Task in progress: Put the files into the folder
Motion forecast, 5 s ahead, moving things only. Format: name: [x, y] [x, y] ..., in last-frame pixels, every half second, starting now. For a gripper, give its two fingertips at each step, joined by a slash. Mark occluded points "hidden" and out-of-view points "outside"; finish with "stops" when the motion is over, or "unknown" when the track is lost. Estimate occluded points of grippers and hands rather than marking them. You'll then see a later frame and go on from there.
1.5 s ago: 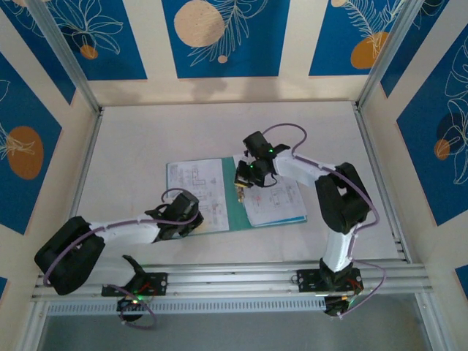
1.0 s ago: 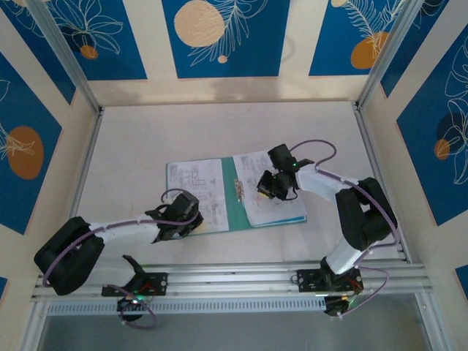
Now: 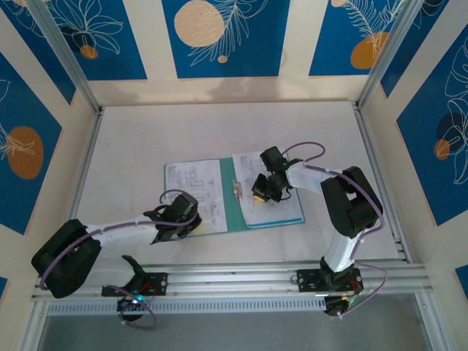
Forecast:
green folder: [232, 193] [232, 193] [232, 193] [232, 193] [234, 192] [239, 191] [248, 188] [256, 186] stops
printed paper sheets: [267, 186] [267, 186] [267, 186] [267, 186] [269, 186] [274, 182] [280, 175] [285, 168] stops
robot's left gripper: [196, 220]/[197, 219] [196, 220]/[197, 219] [196, 220]/[197, 219] [196, 220]/[197, 219] [197, 220]/[197, 219] [207, 219]/[207, 219] [231, 219]/[232, 219] [243, 220]/[244, 220] stops
robot's right gripper: [257, 196]/[257, 197] [254, 191]/[255, 191] [240, 177]/[240, 177] [231, 184]/[232, 184] [236, 188]/[237, 188] [249, 193]/[253, 198] [258, 181]/[261, 188] [268, 176]/[271, 184] [267, 177]/[269, 183] stops

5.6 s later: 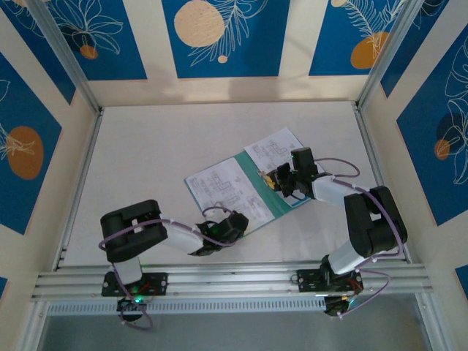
green folder: [257, 185] [257, 185] [257, 185] [256, 185] [255, 185] [253, 185] [250, 184] [248, 184] stops
printed paper sheets: [287, 167] [287, 167] [286, 167] [286, 167] [284, 166] [282, 165] [280, 164] [278, 163] [277, 162] stops

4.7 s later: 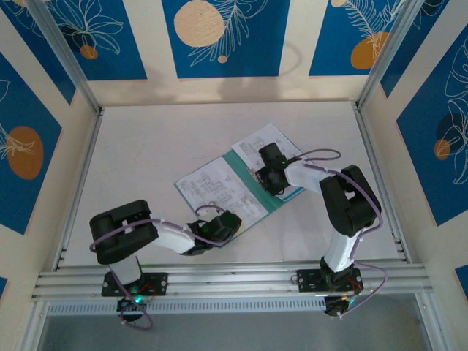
printed paper sheets: [276, 162] [273, 159] [273, 159] [273, 159] [273, 159] [273, 159] [275, 157] [277, 153] [277, 153] [275, 152] [272, 150]
robot's left gripper: [238, 220]/[238, 220] [239, 219]/[239, 219] [237, 220]/[237, 220] [237, 220]/[239, 218] [228, 220]/[230, 218] [211, 219]/[215, 216] [209, 218]/[213, 215] [214, 214]/[218, 211] [214, 213]/[219, 210] [228, 211]/[232, 209] [237, 214]/[242, 212]

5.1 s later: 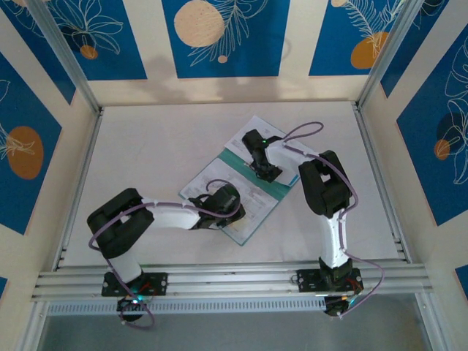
robot's left gripper: [237, 214]/[241, 212] [234, 213]/[239, 211] [232, 214]/[236, 211] [231, 214]/[236, 212] [229, 213]/[234, 211] [226, 214]/[231, 211] stops
robot's right gripper: [267, 179]/[267, 179] [267, 179]/[267, 179] [265, 177]/[270, 180] [261, 178]/[266, 181] [265, 185]/[271, 189] [255, 175]/[262, 180] [256, 173]/[261, 178] [255, 173]/[259, 177] stops

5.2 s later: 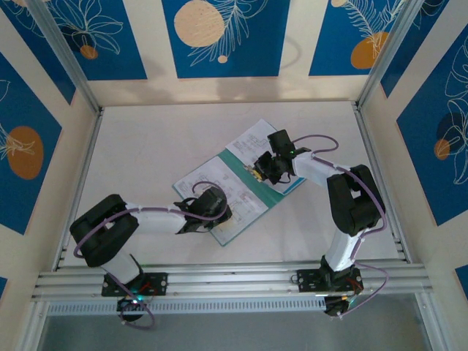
printed paper sheets: [272, 156] [271, 155] [271, 155] [271, 155] [271, 155] [270, 154] [270, 155] [272, 157] [273, 160] [268, 169] [268, 169]
robot's left gripper: [223, 214]/[228, 212] [223, 214]/[227, 212] [222, 214]/[226, 212] [220, 214]/[224, 212] [220, 214]/[224, 211] [219, 213]/[224, 211] [219, 213]/[223, 211] [218, 214]/[222, 212] [216, 214]/[221, 212] [197, 212]/[202, 211] [181, 204]/[196, 200]
robot's right gripper: [256, 172]/[257, 173] [258, 178]/[258, 178] [259, 178]/[260, 179] [260, 180]/[260, 180] [259, 180]/[260, 180] [260, 182]/[260, 182] [259, 181]/[259, 181] [260, 182]/[261, 183] [263, 177]/[268, 183] [270, 188]/[272, 191] [255, 198]/[257, 200]

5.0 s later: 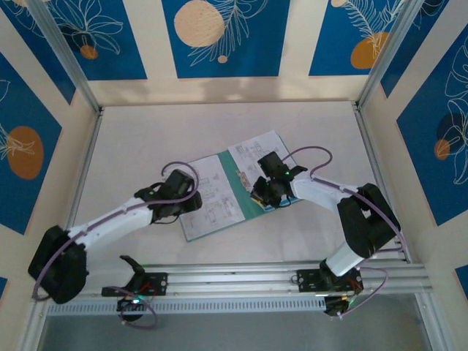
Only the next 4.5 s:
green folder: [236, 185] [236, 185] [236, 185] [236, 184] [236, 182] [238, 177] [239, 175] [240, 175] [223, 170] [232, 167]
printed paper sheets: [268, 169] [268, 169] [268, 169] [268, 169] [268, 168] [271, 166] [271, 166] [269, 170] [247, 169] [244, 169]
robot's left gripper: [181, 204]/[196, 200] [176, 224]/[191, 216] [181, 226]/[195, 218] [182, 227]/[195, 218] [185, 221]/[194, 214] [192, 210]/[195, 208] [192, 204]/[195, 202] [194, 197]/[194, 197] [183, 186]/[183, 186] [210, 174]/[219, 174]
robot's right gripper: [254, 198]/[257, 200] [252, 203]/[253, 204] [252, 206]/[253, 206] [252, 205]/[252, 206] [252, 204]/[252, 205] [252, 202]/[252, 202] [252, 202]/[252, 202] [250, 202]/[251, 203] [254, 184]/[261, 189] [287, 197]/[295, 202]

